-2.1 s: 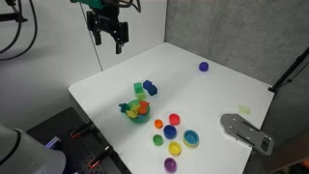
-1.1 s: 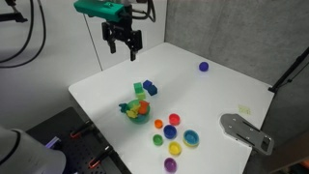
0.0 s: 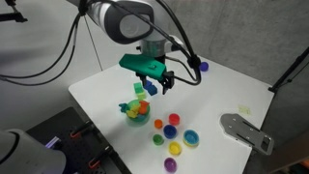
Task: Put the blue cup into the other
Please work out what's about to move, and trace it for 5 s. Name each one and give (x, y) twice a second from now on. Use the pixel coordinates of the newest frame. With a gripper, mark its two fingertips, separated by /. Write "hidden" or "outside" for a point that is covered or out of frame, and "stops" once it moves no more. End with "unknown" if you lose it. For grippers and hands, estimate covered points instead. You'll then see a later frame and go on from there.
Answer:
gripper: (163, 94)/(145, 86) (171, 114)/(155, 105) (176, 123)/(160, 114) (177, 126)/(162, 116) (181, 131)/(166, 121) (182, 139)/(168, 129) (181, 140)/(167, 131) (179, 139)/(169, 133) (175, 135)/(173, 134) (185, 128)/(183, 127) (195, 134)/(194, 133)

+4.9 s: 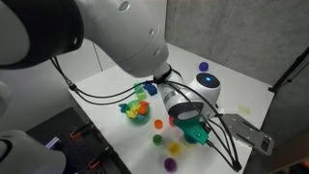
gripper: (194, 131)/(192, 130) (198, 139)/(197, 138) (200, 139)/(198, 138) (196, 139)/(195, 137) (193, 141)/(191, 139) (190, 143)/(185, 137) (197, 136)/(184, 124) (187, 121)/(174, 110) (167, 111)/(155, 100) (147, 98)/(136, 87) (137, 78)/(124, 69)

